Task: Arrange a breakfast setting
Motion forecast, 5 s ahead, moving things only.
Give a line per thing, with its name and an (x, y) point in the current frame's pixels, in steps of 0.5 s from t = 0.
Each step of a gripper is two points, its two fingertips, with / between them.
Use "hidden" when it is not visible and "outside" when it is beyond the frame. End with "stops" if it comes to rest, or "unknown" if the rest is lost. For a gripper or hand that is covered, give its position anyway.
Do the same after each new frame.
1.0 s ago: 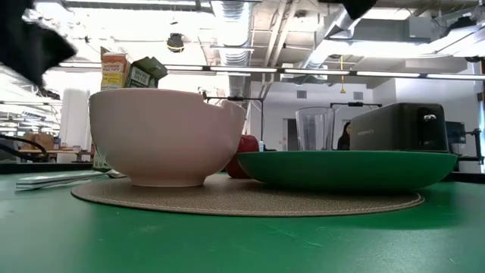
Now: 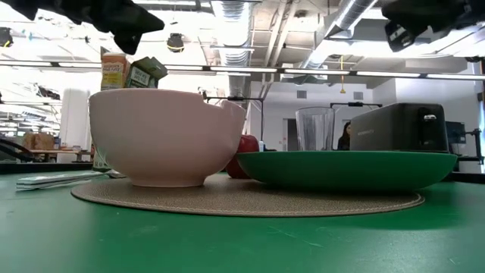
robot's left gripper: (163, 26)/(163, 26) (152, 37)/(152, 37) (130, 51)/(130, 51) (128, 64)/(128, 64) stops
robot's right gripper: (384, 9)/(382, 10) (404, 21)/(403, 22) (400, 36)/(399, 37) (395, 47)/(393, 49) (389, 68)/(388, 69) stops

